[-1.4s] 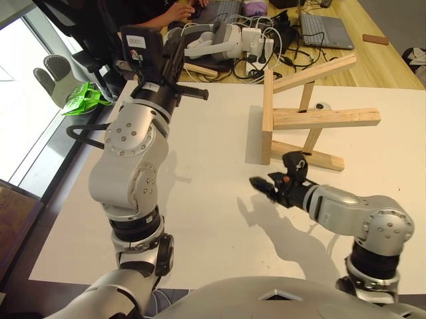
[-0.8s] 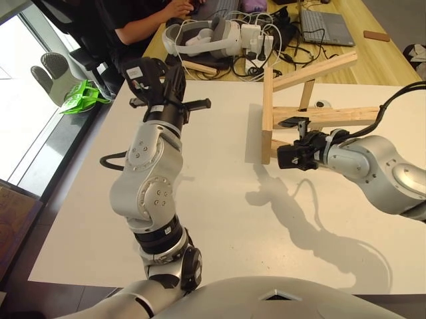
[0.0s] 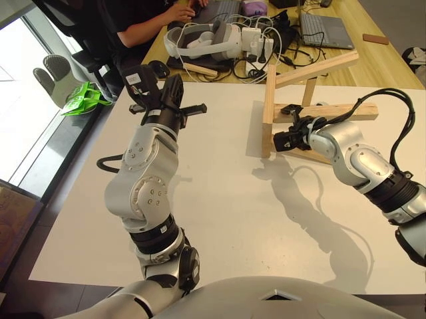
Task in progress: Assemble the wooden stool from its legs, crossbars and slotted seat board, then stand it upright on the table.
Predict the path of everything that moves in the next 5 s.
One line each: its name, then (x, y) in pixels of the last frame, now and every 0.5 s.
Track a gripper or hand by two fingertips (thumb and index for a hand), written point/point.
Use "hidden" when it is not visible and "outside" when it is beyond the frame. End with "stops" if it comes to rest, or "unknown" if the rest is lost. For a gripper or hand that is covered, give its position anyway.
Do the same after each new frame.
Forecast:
wooden stool: (308, 110) (310, 108) (302, 111) (286, 78) (274, 92) (262, 106) (260, 108) stops
left gripper: (175, 75)/(180, 74) (175, 75)/(180, 74) (174, 76)/(178, 75) (169, 73)/(174, 72) (169, 78)/(173, 78) (168, 83)/(173, 83) (188, 116)/(192, 116) (199, 122)/(203, 122) (201, 122)/(205, 122) (201, 123)/(205, 122) (205, 138)/(209, 138)
right gripper: (280, 131)/(281, 110) (286, 118)/(288, 103) (280, 116)/(280, 104) (288, 77)/(292, 66) (281, 103)/(294, 92) (274, 128)/(295, 118) (289, 121)/(321, 111) (298, 120)/(332, 115) (300, 124)/(334, 120) (300, 128)/(335, 124) (302, 140)/(335, 138)
human hand on the left: (190, 17)/(195, 12) (190, 17)/(194, 11) (190, 17)/(194, 11) (188, 18)/(193, 13) (190, 19)/(195, 13) (191, 20)/(197, 14) (189, 21)/(195, 16) (182, 28)/(188, 24) (179, 31)/(185, 27) stops
human hand on the right: (198, 3)/(202, 7) (198, 3)/(202, 6) (197, 3)/(202, 6) (196, 3)/(201, 7) (196, 3)/(201, 6) (196, 3)/(202, 6) (197, 5)/(203, 9) outside outside (219, 9)/(229, 5) (220, 9)/(230, 5)

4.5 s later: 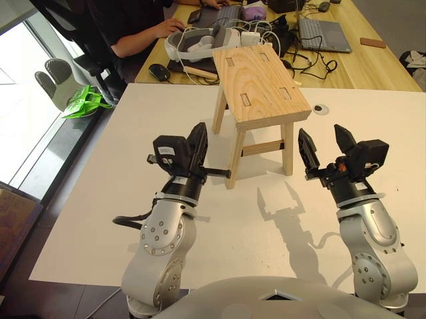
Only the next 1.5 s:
left gripper: (201, 123)/(205, 122) (205, 138)/(209, 138) (202, 146)/(206, 146) (200, 152)/(204, 152)
right gripper: (300, 128)/(335, 124) (302, 140)/(335, 138) (304, 144)/(336, 142) (307, 146)/(337, 146)

